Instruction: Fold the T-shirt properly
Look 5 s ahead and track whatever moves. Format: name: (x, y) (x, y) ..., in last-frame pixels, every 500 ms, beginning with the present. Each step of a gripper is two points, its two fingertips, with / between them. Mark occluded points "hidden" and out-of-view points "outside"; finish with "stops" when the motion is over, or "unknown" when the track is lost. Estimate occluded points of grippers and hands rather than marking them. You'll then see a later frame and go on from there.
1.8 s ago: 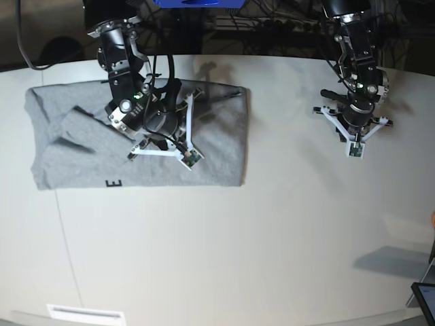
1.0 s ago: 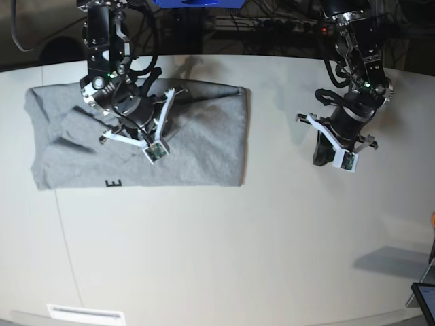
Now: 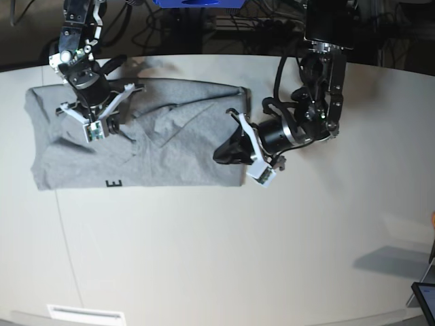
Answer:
grey printed T-shirt: (139, 134) (139, 134) (139, 134) (137, 132) (136, 130) (136, 130) (143, 129) (151, 131) (158, 138) (164, 141) (166, 141)
robot's left gripper: (221, 155)/(220, 154) (200, 141)/(199, 140) (177, 128)/(176, 128) (158, 106)/(157, 105) (152, 105)/(151, 103) (189, 127)/(188, 125) (210, 122)/(209, 121) (220, 127)/(220, 126) (230, 127)/(229, 126) (234, 130)/(233, 129) (207, 119)/(207, 117)
robot's right gripper: (113, 131)/(112, 131) (97, 131)/(97, 131) (90, 131)/(89, 131) (89, 131)/(89, 131) (92, 127)/(92, 127) (105, 128)/(104, 128) (158, 153)/(158, 153) (177, 149)/(177, 150) (185, 162)/(185, 162) (168, 178)/(168, 178) (100, 169)/(100, 169)

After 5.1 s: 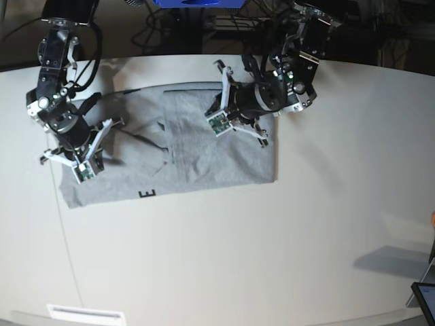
grey printed T-shirt: (166, 141) (170, 138) (180, 135) (191, 130) (201, 127) stops
robot's left gripper: (210, 114)/(210, 113) (232, 95)/(231, 94) (277, 108)/(277, 107) (271, 109)/(271, 108) (267, 86)/(266, 85) (292, 111)/(291, 110) (344, 147)/(332, 139) (383, 127)/(372, 121) (377, 125)/(366, 119) stops
robot's right gripper: (98, 169)/(98, 169) (98, 162)/(98, 162) (85, 158)/(84, 158) (87, 157)/(87, 157) (87, 157)/(86, 157) (78, 157)/(65, 157) (55, 130)/(41, 124) (85, 120)/(76, 112) (117, 125)/(110, 116) (100, 136)/(89, 123) (89, 138)/(71, 121)

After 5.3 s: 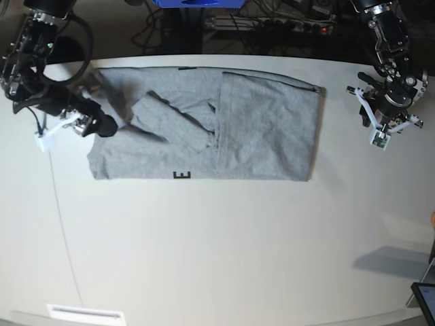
grey printed T-shirt: (203, 124) (206, 124) (207, 124) (208, 124) (203, 125) (188, 129) (176, 133) (179, 136) (184, 140) (186, 141) (188, 141)
robot's left gripper: (376, 124)/(365, 119) (371, 123)/(360, 117) (350, 129)/(339, 122) (321, 136)/(310, 130) (319, 136)/(308, 130) (284, 139)/(273, 132) (278, 141)/(268, 134) (278, 141)/(268, 134) (275, 141)/(265, 134) (254, 141)/(244, 133) (240, 142)/(231, 133)
robot's right gripper: (108, 132)/(88, 116) (137, 132)/(117, 116) (144, 126)/(128, 115) (146, 123)/(133, 113) (139, 121)/(138, 120) (125, 134)/(123, 132) (111, 139)/(109, 138) (111, 139)/(108, 139) (120, 155)/(117, 156) (139, 151)/(137, 151) (162, 147)/(159, 148)

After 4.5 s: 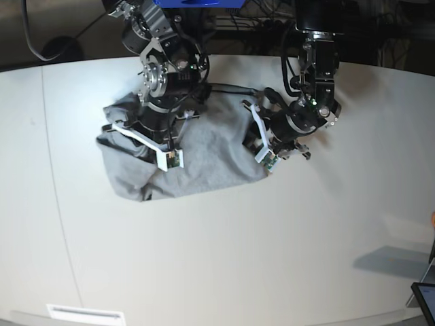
grey printed T-shirt: (186, 141) (188, 141) (190, 142) (191, 142) (192, 142) (194, 142) (198, 142) (201, 142) (208, 141) (211, 138) (214, 135)
robot's left gripper: (254, 141)/(244, 133) (240, 142)/(231, 133) (236, 148)/(227, 139) (233, 148)/(224, 139) (266, 143)/(257, 133) (290, 137)/(280, 128) (318, 126)/(307, 117) (368, 104)/(357, 99) (368, 104)/(356, 99) (366, 101)/(355, 96) (365, 100)/(354, 95)
robot's right gripper: (139, 151)/(137, 151) (162, 147)/(159, 148) (174, 146)/(171, 146) (185, 140)/(182, 141) (191, 144)/(188, 145) (200, 142)/(197, 143) (205, 142)/(203, 143) (206, 140)/(204, 141) (240, 127)/(232, 132) (264, 121)/(238, 133) (271, 120)/(247, 132)

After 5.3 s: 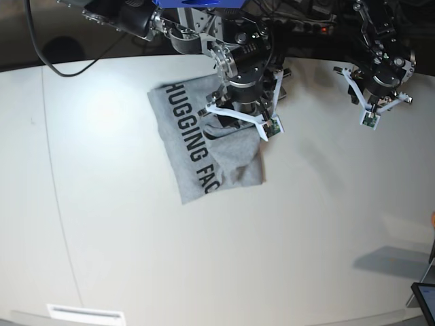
robot's left gripper: (365, 100)/(354, 96) (366, 99)/(355, 94) (375, 84)/(363, 80) (388, 80)/(377, 77) (389, 80)/(377, 77) (388, 80)/(377, 77) (387, 81)/(376, 78) (387, 81)/(375, 77) (384, 80)/(373, 76) (383, 78)/(371, 75) (349, 129)/(337, 124)
robot's right gripper: (259, 117)/(235, 127) (262, 146)/(234, 154) (178, 146)/(178, 146) (193, 124)/(193, 124) (193, 124)/(192, 124) (200, 127)/(199, 126) (219, 130)/(218, 130) (238, 143)/(237, 143) (254, 147)/(254, 147) (240, 165)/(240, 165) (215, 186)/(215, 186)

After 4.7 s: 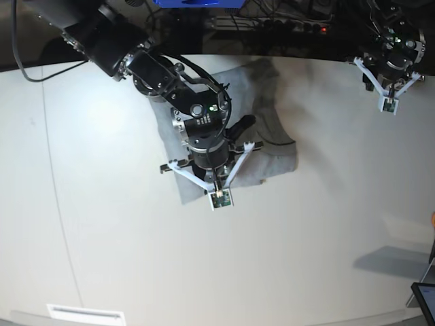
grey printed T-shirt: (221, 131) (220, 132) (220, 132) (220, 132) (220, 132) (220, 132) (220, 132) (220, 134) (220, 139) (221, 145) (220, 153)
robot's left gripper: (378, 84)/(366, 81) (324, 145)/(312, 139) (295, 144)/(285, 138) (301, 144)/(290, 139) (312, 116)/(301, 108) (289, 83)/(277, 76) (269, 58)/(259, 50) (265, 73)/(255, 65) (270, 82)/(260, 74) (275, 103)/(265, 96) (284, 137)/(274, 131)
robot's right gripper: (221, 184)/(220, 184) (211, 190)/(210, 191) (179, 193)/(178, 193) (160, 192)/(160, 192) (173, 196)/(172, 196) (126, 166)/(125, 166) (114, 148)/(113, 148) (113, 130)/(113, 130) (152, 114)/(152, 114) (168, 103)/(167, 103) (196, 81)/(196, 81)

